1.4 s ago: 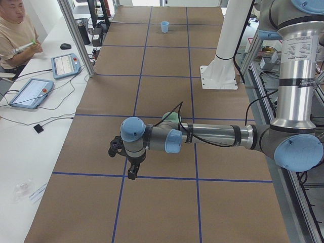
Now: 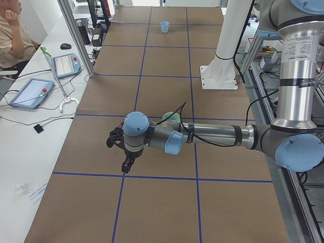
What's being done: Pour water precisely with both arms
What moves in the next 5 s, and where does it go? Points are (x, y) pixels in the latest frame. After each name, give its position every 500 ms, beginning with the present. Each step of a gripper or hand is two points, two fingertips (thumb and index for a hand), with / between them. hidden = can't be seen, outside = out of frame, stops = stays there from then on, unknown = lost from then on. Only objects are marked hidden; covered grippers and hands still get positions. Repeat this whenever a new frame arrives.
light green bowl: (171, 120) (171, 120) (171, 120) (171, 120) (171, 121) (171, 121) (172, 120) (172, 117) (173, 113) (165, 95) (157, 77)
human hand (person's right) on the left: (12, 13)/(11, 10) outside outside outside outside (37, 46)/(40, 46) (38, 44)/(41, 45) (39, 42)/(42, 43) (39, 40)/(43, 41) (38, 40)/(42, 41) (37, 40)/(41, 41)
human hand (person's left) on the right: (36, 44)/(39, 46) (47, 38)/(50, 39) (57, 32)/(61, 31) (65, 28)/(68, 26) outside outside outside outside (36, 39)/(41, 40) (36, 37)/(41, 37) (35, 35)/(40, 35)
robot's left gripper: (128, 170)/(137, 154) (120, 161)/(131, 147) (123, 151)/(134, 138) (136, 143)/(143, 129) (154, 135)/(158, 121) (163, 132)/(166, 120) (167, 132)/(170, 122) (171, 129)/(172, 126) (172, 119)/(172, 119) (163, 95)/(163, 95) (156, 82)/(156, 81)

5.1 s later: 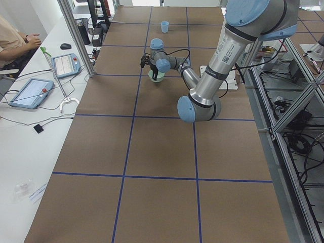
human hand (person's right) on the left: (36, 39)/(41, 41) (33, 38)/(38, 38) (30, 37)/(34, 36) (27, 35)/(31, 33) (29, 36)/(34, 36) (31, 37)/(36, 39) (32, 39)/(37, 40) (33, 40)/(39, 41) (33, 40)/(38, 41) stops
human hand (person's left) on the right: (35, 35)/(39, 35) (33, 35)/(37, 36) (32, 35)/(35, 37) (30, 35)/(33, 37) (31, 35)/(35, 39) (32, 36)/(37, 40) (33, 36)/(38, 40) stops
robot's left gripper: (155, 81)/(155, 80) (158, 78)/(158, 78) (158, 79)/(159, 75) (155, 81)/(158, 72) (142, 100)/(149, 92) (128, 132)/(139, 121) (127, 158)/(138, 144) (131, 165)/(141, 149) (132, 165)/(142, 150) (133, 165)/(143, 150) (134, 164)/(144, 149)
robot's right gripper: (163, 6)/(161, 2) (163, 6)/(161, 2) (163, 6)/(161, 2) (161, 5)/(160, 1) (159, 8)/(160, 4) (160, 13)/(162, 10) (164, 18)/(166, 15) (166, 24)/(169, 20) (167, 28)/(171, 24) (165, 30)/(170, 26) (164, 31)/(169, 27)

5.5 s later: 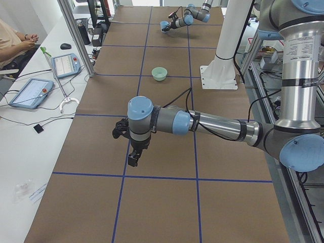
light blue cup: (165, 26) (164, 25) (163, 24) (160, 23) (160, 31) (159, 38) (159, 46) (159, 49) (159, 53) (159, 57) (162, 57)
robot's left gripper: (135, 165)/(145, 149) (137, 166)/(146, 151) (143, 170)/(149, 153) (146, 171)/(150, 153) (146, 171)/(150, 153) (146, 171)/(150, 153) (146, 171)/(150, 154) (147, 172)/(150, 155) (148, 174)/(152, 156) stops
robot's right gripper: (163, 32)/(168, 28) (162, 32)/(166, 28) (161, 30)/(164, 27) (158, 30)/(160, 26) (158, 33)/(157, 29) (158, 43)/(155, 39) (162, 52)/(157, 49) (161, 59)/(156, 56) (161, 64)/(156, 60) (164, 64)/(159, 60) (167, 63)/(162, 58)

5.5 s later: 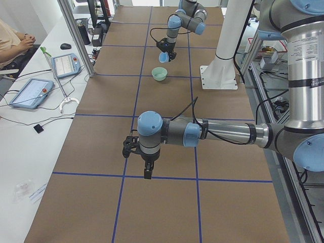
light blue cup: (164, 58) (164, 60) (164, 60) (165, 59) (165, 61) (164, 60) (163, 58) (163, 56) (162, 49) (159, 41) (155, 35)
robot's right gripper: (170, 63)/(164, 58) (170, 65)/(164, 60) (171, 62)/(165, 57) (171, 62)/(165, 56) (171, 63)/(165, 57) (171, 63)/(165, 57) (171, 63)/(165, 57) (169, 60)/(164, 54) (168, 55)/(163, 48) (163, 49)/(160, 43) (157, 42)/(156, 37)

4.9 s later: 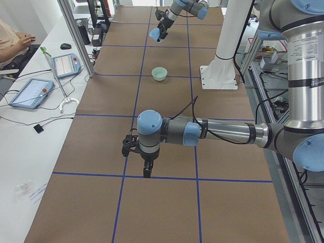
robot's left gripper: (148, 175)/(152, 158) (148, 175)/(152, 158) (148, 176)/(152, 158) (148, 176)/(152, 158) (148, 176)/(151, 158) (148, 176)/(152, 158) (148, 176)/(152, 158) (145, 169)/(149, 151) (135, 156)/(142, 139) (127, 136)/(133, 121) (129, 115)/(135, 102)
robot's right gripper: (158, 43)/(156, 38) (157, 39)/(156, 35) (156, 40)/(155, 36) (156, 40)/(155, 35) (157, 39)/(155, 35) (156, 37)/(154, 32) (153, 32)/(151, 27) (149, 26)/(148, 21) (149, 20)/(149, 15) (152, 12)/(151, 8) (158, 7)/(157, 4)

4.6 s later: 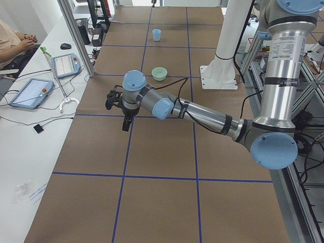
light green bowl: (159, 74) (159, 74) hidden hidden hidden (159, 74) (159, 74) (159, 74) (158, 79) (153, 95) (149, 113)
robot's left gripper: (126, 129)/(131, 115) (131, 110)/(137, 97) (142, 95)/(145, 84) (149, 86)/(150, 76) (155, 83)/(155, 74) (159, 83)/(159, 76) (160, 80)/(160, 80) (161, 77)/(161, 77) (157, 83)/(157, 83) (149, 102)/(149, 101) (144, 119)/(144, 119)
robot's right gripper: (154, 10)/(153, 6) (159, 7)/(159, 3) (163, 8)/(162, 4) stops

